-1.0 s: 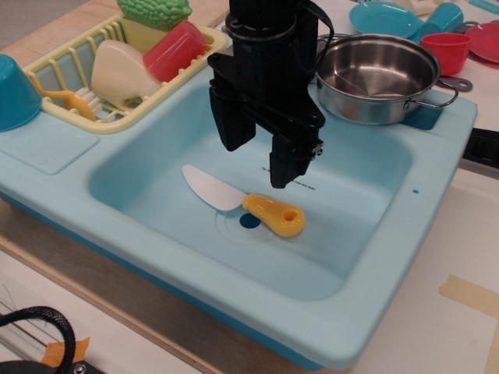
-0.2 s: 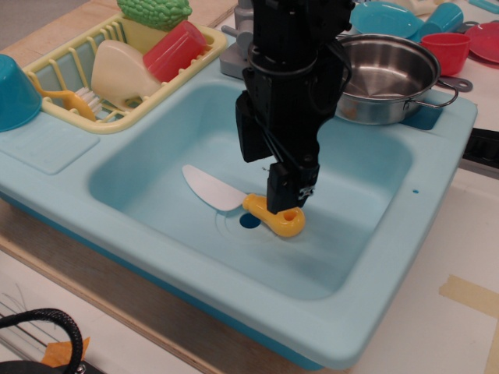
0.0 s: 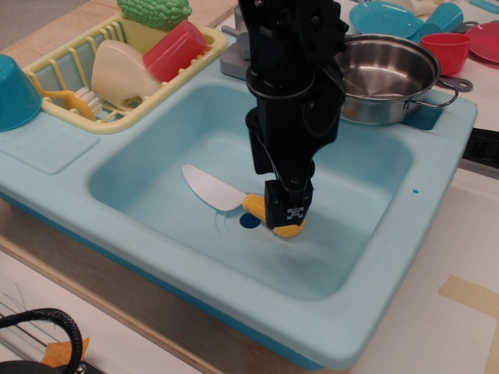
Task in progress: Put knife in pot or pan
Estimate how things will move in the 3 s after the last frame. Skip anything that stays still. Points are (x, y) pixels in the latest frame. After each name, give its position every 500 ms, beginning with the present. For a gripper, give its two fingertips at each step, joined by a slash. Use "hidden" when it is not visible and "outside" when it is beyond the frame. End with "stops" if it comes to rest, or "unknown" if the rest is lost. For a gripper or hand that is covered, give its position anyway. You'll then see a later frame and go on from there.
toy knife with yellow handle: (245, 203) (245, 203) (243, 207) (248, 187) (238, 99) (290, 42) (342, 31)
black robot gripper: (265, 172)/(279, 226) (274, 188)/(280, 234) (271, 203)/(274, 229) (282, 179)/(281, 199) (280, 95)/(277, 114) (332, 41)/(328, 58) (378, 33)/(375, 49)

